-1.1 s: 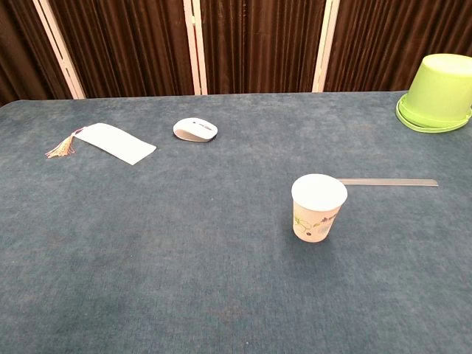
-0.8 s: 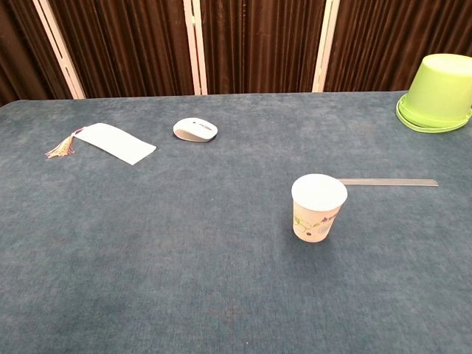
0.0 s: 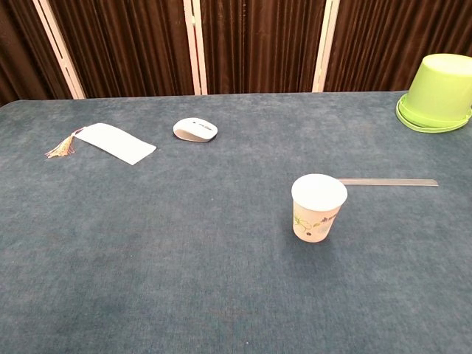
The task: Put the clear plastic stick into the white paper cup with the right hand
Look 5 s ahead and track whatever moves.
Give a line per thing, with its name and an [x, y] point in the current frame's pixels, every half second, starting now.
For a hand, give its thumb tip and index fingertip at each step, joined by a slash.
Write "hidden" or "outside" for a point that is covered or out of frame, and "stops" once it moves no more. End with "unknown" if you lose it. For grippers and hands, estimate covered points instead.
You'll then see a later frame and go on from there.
clear plastic stick: [386, 182] [386, 182] [386, 182] [386, 182] [386, 182] [386, 181] [372, 176] [351, 121] [359, 77] [343, 100] [324, 119]
right robot hand: outside outside [431, 173]/[433, 153] [398, 184]/[399, 169] [383, 182]/[384, 170] [381, 184]/[381, 176] [368, 178]/[367, 172] [351, 122]/[347, 119] [360, 76]/[350, 84] [343, 100]/[334, 106] [325, 118]/[319, 121]

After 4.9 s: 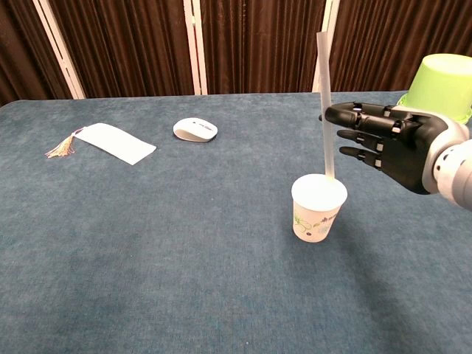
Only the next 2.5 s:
clear plastic stick: [327, 115] [313, 133] [304, 142] [276, 175] [276, 175] [275, 179]
right robot hand: [327, 114]/[321, 118] [313, 131]/[310, 134] [303, 139]/[308, 133] [310, 135]/[306, 122] [396, 111]/[389, 77] outside

